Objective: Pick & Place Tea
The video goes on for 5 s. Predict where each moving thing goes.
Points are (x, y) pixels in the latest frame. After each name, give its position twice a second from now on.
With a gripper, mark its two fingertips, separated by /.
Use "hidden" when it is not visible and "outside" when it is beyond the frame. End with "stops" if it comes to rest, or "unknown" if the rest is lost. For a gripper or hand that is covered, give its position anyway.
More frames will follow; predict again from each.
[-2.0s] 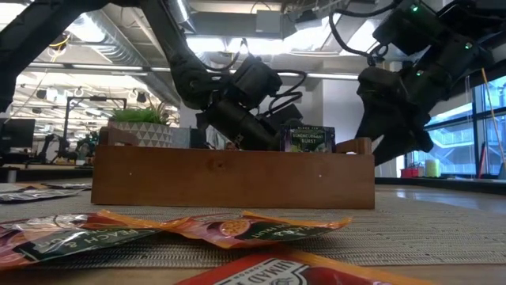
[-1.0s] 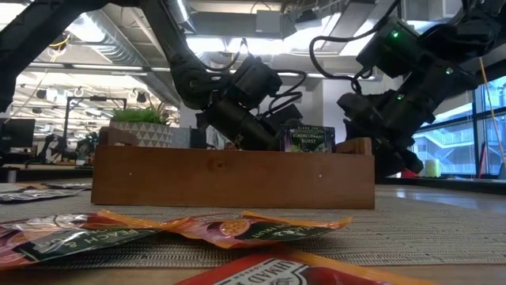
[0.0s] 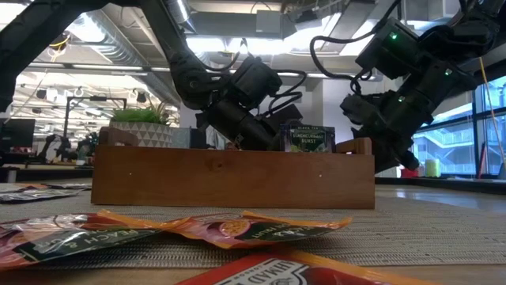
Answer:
orange peach tea packet: hidden hidden hidden (268, 78) (253, 108) (253, 125) stops
robot's left gripper: (314, 189)/(317, 188) (309, 125)/(312, 122) (242, 124)/(244, 122) (212, 121)/(215, 118) stops
robot's right gripper: (344, 180)/(346, 182) (336, 145)/(336, 146) (320, 66)/(320, 66) (273, 62)/(273, 63) (266, 106)/(265, 106) (266, 118)/(266, 118) stops

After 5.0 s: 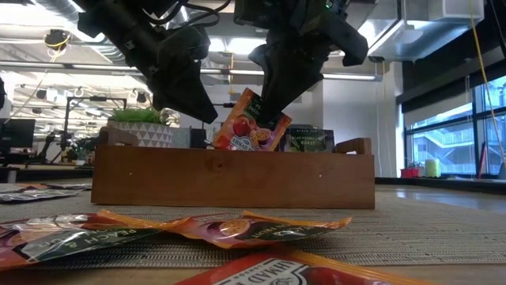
orange peach tea packet: (251, 128) (251, 128) (243, 141) (235, 155) (236, 156) (236, 156) (237, 157) (239, 157) (242, 157) (255, 158) (255, 158)
wooden tea box: (233, 175) (233, 175) (233, 175) (233, 175) (233, 175) (233, 175) (234, 175) (236, 175) (240, 176) (255, 177) (255, 177)
grey woven placemat: (253, 225) (253, 225) (253, 225) (253, 225) (253, 225) (253, 225) (254, 226) (255, 227) (259, 230) (269, 232) (269, 232)
robot's left gripper: (214, 121)/(216, 118) (214, 121)/(216, 118) (214, 121)/(216, 118) (214, 121)/(216, 118) (206, 121)/(208, 116) (150, 148)/(154, 145) (140, 170)/(144, 169) (145, 185)/(149, 185) (153, 183)/(157, 184) (166, 179)/(170, 179) (196, 165)/(200, 164)
robot's right gripper: (265, 119)/(264, 119) (265, 119)/(264, 119) (268, 121)/(265, 120) (273, 126)/(268, 125) (321, 118)/(316, 118) (336, 158)/(332, 158) (338, 183)/(335, 180) (362, 201)/(358, 199) (375, 205)/(370, 204) (360, 167)/(356, 168) (345, 134)/(341, 136)

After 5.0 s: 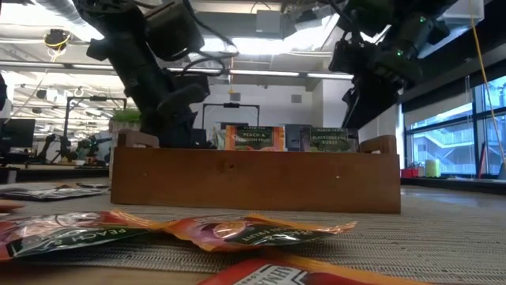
orange peach tea packet: (255, 158) (255, 158) (255, 158) (255, 158) (255, 158) (255, 158) (255, 158) (255, 158) (251, 157) (235, 156) (232, 156)
wooden tea box: (255, 177) (255, 177) (255, 177) (255, 177) (255, 177) (255, 177) (255, 177) (255, 177) (251, 177) (231, 175) (226, 174)
grey woven placemat: (269, 232) (269, 232) (269, 232) (269, 232) (269, 232) (269, 232) (269, 232) (269, 232) (266, 233) (254, 235) (251, 236)
robot's left gripper: (196, 165)/(200, 164) (224, 136)/(227, 135) (234, 130)/(238, 128) (234, 131)/(238, 129) (234, 132)/(237, 130) (234, 132)/(237, 130) (240, 125)/(244, 123) (262, 143)/(266, 141) (268, 159)/(272, 157) (266, 159)/(270, 158) (260, 183)/(264, 181)
robot's right gripper: (345, 134)/(341, 136) (343, 132)/(338, 135) (339, 140)/(337, 138) (337, 178)/(335, 174) (341, 198)/(339, 194) (342, 199)/(342, 198) (341, 199)/(341, 199) (332, 197)/(332, 197) (314, 190)/(314, 190) (292, 198)/(292, 198) (283, 190)/(283, 191)

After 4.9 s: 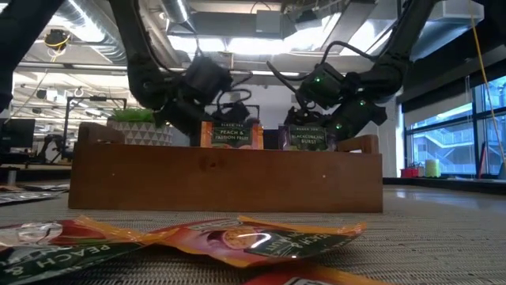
robot's left gripper: (263, 174)/(267, 173) (260, 184)/(264, 183) (256, 187)/(260, 186) (254, 190)/(257, 190) (254, 190)/(257, 190) (254, 190)/(257, 190) (254, 190)/(257, 190) (262, 172)/(265, 172) (263, 179)/(265, 180) (261, 177)/(262, 180) (258, 176)/(259, 180)
robot's right gripper: (283, 190)/(283, 190) (283, 190)/(283, 190) (279, 186)/(279, 186) (262, 168)/(262, 169) (282, 178)/(283, 178) (282, 178)/(283, 178) (282, 188)/(283, 187) (283, 194)/(285, 193) stops

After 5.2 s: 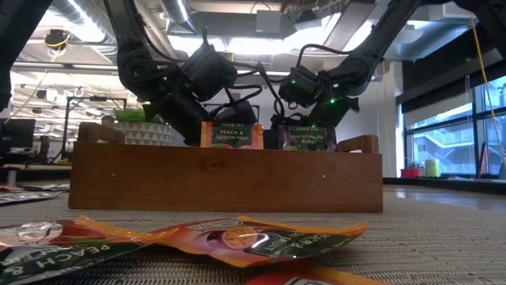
robot's left gripper: (257, 176)/(259, 180) (258, 176)/(259, 180) (257, 177)/(258, 181) (256, 176)/(257, 180) (260, 161)/(261, 166) (252, 173)/(252, 176) (247, 179)/(247, 182) (249, 181)/(248, 185) (252, 180)/(251, 184) (252, 178)/(251, 182) (257, 175)/(255, 180)
robot's right gripper: (281, 192)/(284, 192) (280, 192)/(286, 192) (289, 194)/(296, 192) (288, 195)/(295, 195) (287, 195)/(294, 195) (285, 195)/(293, 196) (286, 195)/(295, 197) (285, 196)/(292, 197) (284, 196)/(289, 197) (280, 195)/(284, 195) (278, 194)/(280, 195)

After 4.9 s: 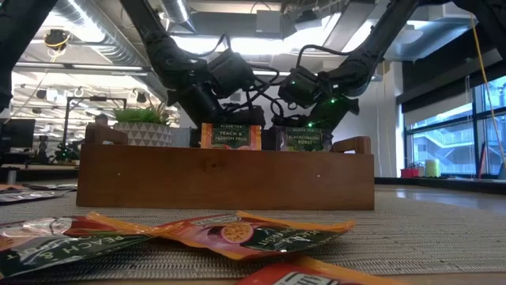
orange peach tea packet: hidden hidden hidden (289, 109) (308, 54) (314, 33) (316, 29) (317, 27) (318, 25) (321, 26) (325, 25)
robot's left gripper: (256, 175)/(255, 179) (258, 176)/(256, 180) (259, 173)/(259, 173) (280, 109)/(280, 109) (296, 60)/(295, 60) (306, 35)/(306, 36) (304, 33)/(304, 34) (305, 24)/(305, 26) (305, 23)/(305, 24) (307, 17)/(307, 19) (308, 3)/(304, 18)
robot's right gripper: (278, 194)/(280, 195) (276, 192)/(278, 193) (279, 162)/(281, 163) (310, 119)/(311, 121) (321, 89)/(319, 94) (316, 76)/(314, 82) (307, 59)/(305, 83) (328, 16)/(316, 52) (329, 16)/(319, 44) (325, 27)/(323, 34) (328, 24)/(327, 27)

